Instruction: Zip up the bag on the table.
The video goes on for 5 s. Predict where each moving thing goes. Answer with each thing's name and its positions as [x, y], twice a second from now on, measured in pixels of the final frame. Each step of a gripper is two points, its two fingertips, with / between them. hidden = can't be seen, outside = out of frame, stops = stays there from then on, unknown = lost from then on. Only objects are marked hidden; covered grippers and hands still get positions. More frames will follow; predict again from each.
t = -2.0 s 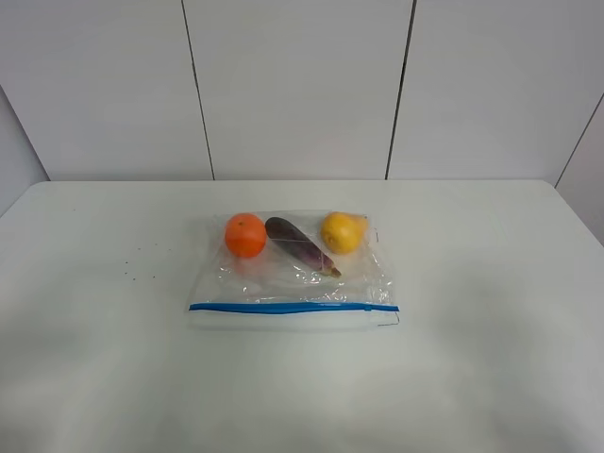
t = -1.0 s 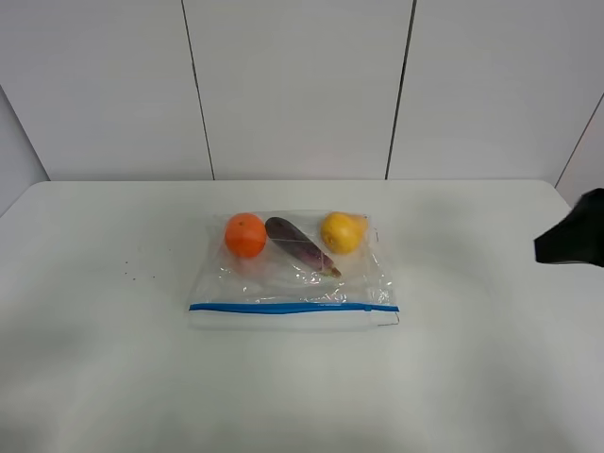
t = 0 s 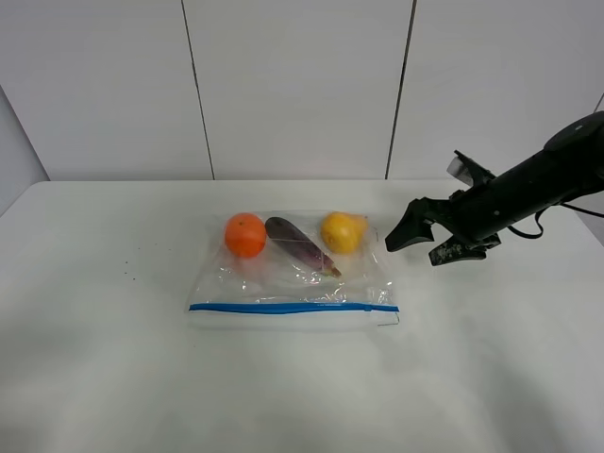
clear zip bag with blue zipper, holding produce: [293, 264] [293, 264] [293, 264] [293, 264] [291, 256] [291, 258] [288, 256] [283, 245] [281, 233] [281, 228] [281, 227]
right gripper: [388, 250]/[431, 262] [375, 275]/[413, 289] [365, 285]/[397, 303] [361, 290]/[386, 303] [369, 293]/[380, 302] [371, 297]/[376, 301] [367, 291]/[369, 296] [360, 277]/[362, 281] [359, 257]/[361, 262] [359, 250]/[361, 255] [359, 249]/[361, 254]

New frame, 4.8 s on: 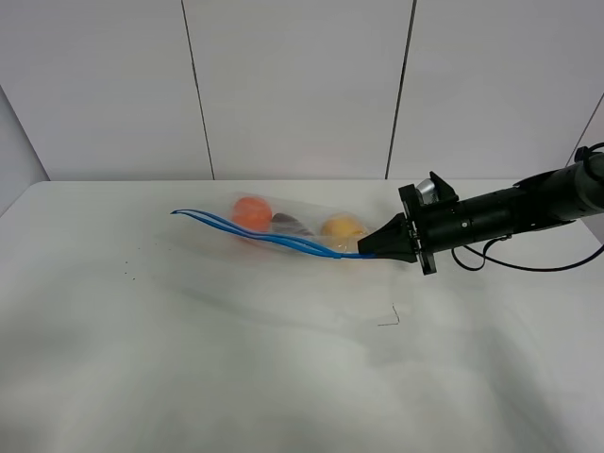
clear zip bag with blue zipper, holding produce: [281, 227] [281, 227] [281, 227] [281, 226] [282, 224] [282, 220] [282, 219] stops
left gripper: outside outside outside outside [187, 199]/[159, 226] [323, 227]/[308, 259] [347, 236]/[343, 274] [341, 226]/[339, 252] [338, 227]/[337, 237] [335, 222]/[335, 227] [306, 205]/[306, 210]
right gripper: [359, 249]/[361, 254] [359, 249]/[361, 254] [359, 249]/[361, 253] [358, 247]/[360, 251] [357, 241]/[359, 246] [356, 231]/[357, 237] [356, 230]/[357, 236] [356, 230]/[357, 236] [356, 230]/[357, 235] [354, 224]/[355, 230] [354, 222]/[355, 228]

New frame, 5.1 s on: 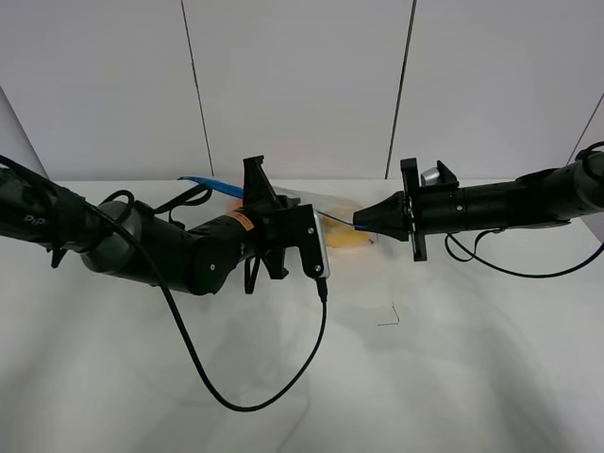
left gripper: [297, 201]/[297, 206] [242, 198]/[242, 202] [192, 193]/[192, 196] [187, 193]/[187, 196] [182, 193]/[180, 201] [154, 195]/[144, 219] [143, 197]/[121, 210] [137, 207]/[94, 210] [82, 243]/[25, 245] [65, 254]/[4, 257] [10, 414]/[0, 416]

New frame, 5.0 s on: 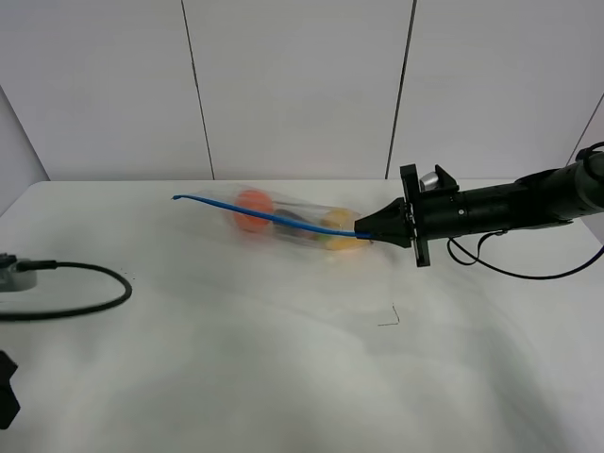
clear zip bag with blue zipper, holding produce: [281, 220] [280, 223] [280, 223] [279, 234] [279, 267] stops
right gripper: [355, 230]/[357, 236] [356, 233]/[357, 239] [356, 233]/[357, 239] [353, 221]/[367, 255] [391, 241]/[428, 261] [468, 208]/[519, 209] [526, 259]/[579, 260] outside outside outside outside

